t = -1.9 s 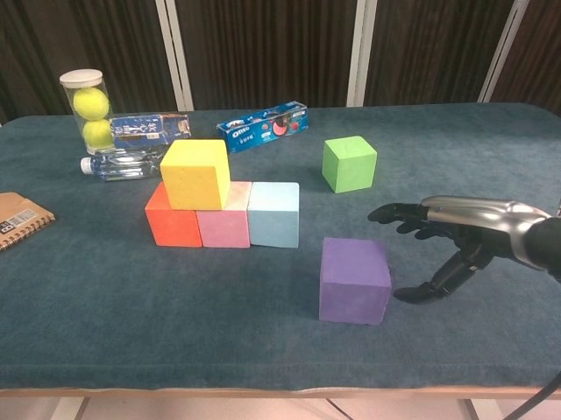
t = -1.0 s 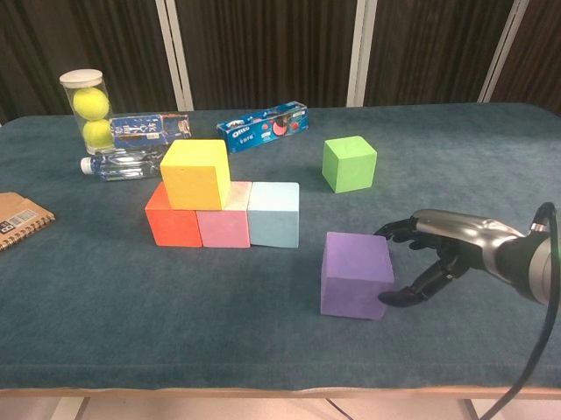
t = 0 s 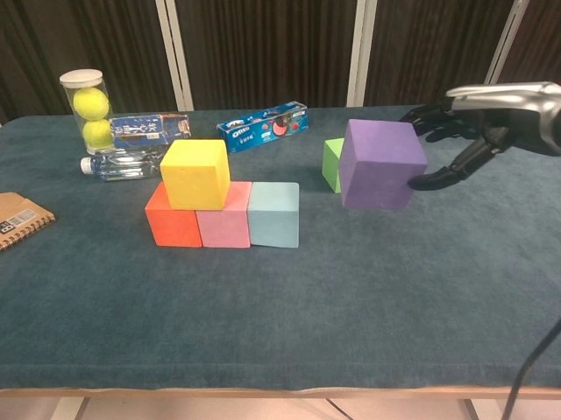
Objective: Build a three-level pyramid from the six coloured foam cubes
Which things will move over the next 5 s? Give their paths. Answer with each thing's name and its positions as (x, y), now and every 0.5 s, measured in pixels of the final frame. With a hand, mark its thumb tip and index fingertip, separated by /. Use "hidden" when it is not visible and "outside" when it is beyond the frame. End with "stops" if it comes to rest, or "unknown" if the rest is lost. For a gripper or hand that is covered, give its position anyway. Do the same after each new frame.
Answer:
purple foam cube: (381, 164) (324, 122) (301, 139) (291, 154) (274, 159) (264, 167) (255, 170) (252, 170) (252, 171) (255, 169) (262, 167)
five-fingered robot hand: (409, 183)/(396, 125) (347, 129)/(338, 88) (322, 147)/(320, 108) (311, 164)/(307, 123) (294, 170)/(295, 129) (283, 177)/(284, 136) (274, 181)/(276, 140) (271, 180)/(273, 140) (271, 181)/(273, 140) (274, 180)/(275, 139) (278, 178)/(278, 137)

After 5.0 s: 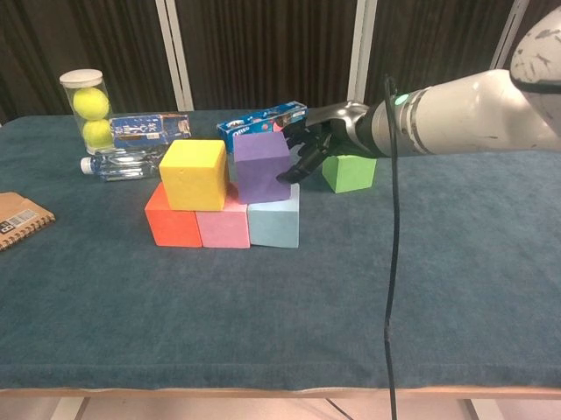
purple foam cube: (262, 167) (261, 168) (264, 165) (259, 170) (254, 172) (251, 172) (248, 173) stops
five-fingered robot hand: (278, 178)/(278, 137) (279, 175)/(280, 137) (282, 172)/(283, 134) (277, 177)/(279, 139) (271, 179)/(274, 141) (269, 179)/(273, 141) (266, 180)/(271, 141) (264, 181)/(269, 142) (267, 184)/(271, 143) (283, 168)/(282, 124) (321, 132)/(315, 103)

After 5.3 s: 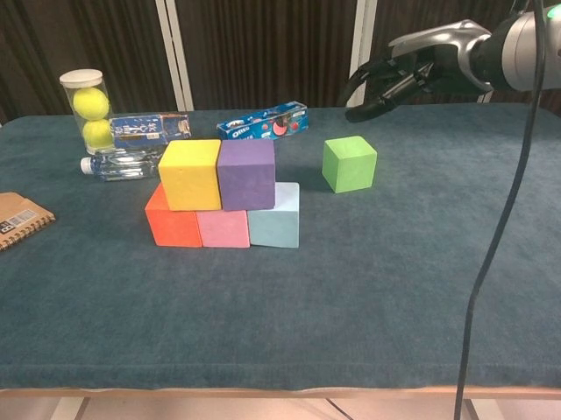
five-fingered robot hand: (346, 115)/(339, 103) (370, 145)/(361, 125) (353, 156)/(319, 161) (332, 169)/(289, 171) (321, 174)/(278, 173) (319, 175)/(274, 173) (331, 169)/(287, 167) (337, 135)/(330, 128) (368, 138)/(359, 88) (370, 157)/(365, 108) (355, 173)/(355, 128)

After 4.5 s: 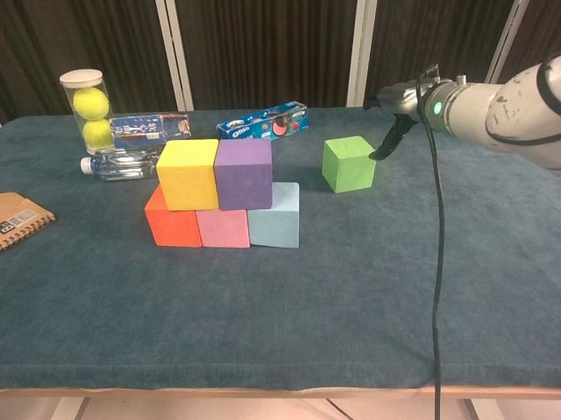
green foam cube: (349, 164) (348, 164) (345, 163) (350, 164) (357, 160) (348, 133) (337, 86) (312, 58) (264, 87) (250, 104) (242, 113)
five-fingered robot hand: (370, 157)/(365, 108) (355, 173)/(355, 128) (345, 178)/(346, 135) (344, 175)/(345, 137) (355, 171)/(350, 134) (346, 145)/(346, 101) (334, 98)/(343, 48) (303, 66)/(324, 21) (252, 95)/(278, 48) (238, 112)/(265, 64) (230, 122)/(255, 73)

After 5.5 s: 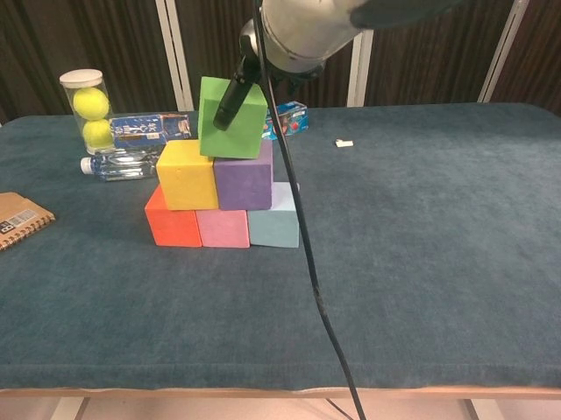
green foam cube: (232, 117) (226, 123) (226, 123) (226, 123) (226, 123) (226, 123) (226, 123) (227, 117) (231, 94) (232, 109) (220, 124)
five-fingered robot hand: (219, 126)/(245, 77) (219, 117)/(241, 65) (253, 102)/(260, 50) (272, 97)/(270, 57) (268, 111)/(263, 68) (249, 123)/(243, 84) (237, 125)/(238, 87) (237, 119)/(242, 83) (242, 96)/(254, 58) (240, 111)/(254, 71) (227, 127)/(240, 84)

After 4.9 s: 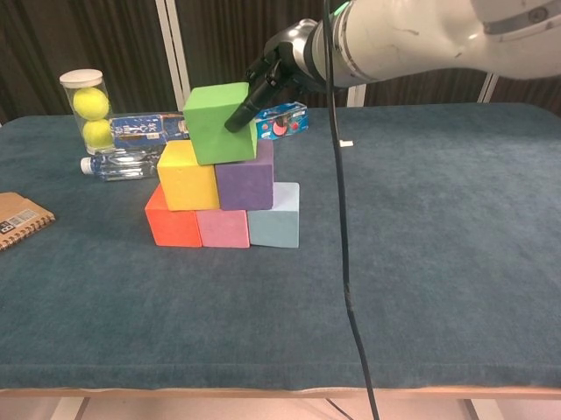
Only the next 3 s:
five-fingered robot hand: (228, 127)/(240, 84) (226, 129)/(240, 86) (224, 132)/(238, 88) (256, 110)/(263, 55) (288, 87)/(288, 22) outside outside

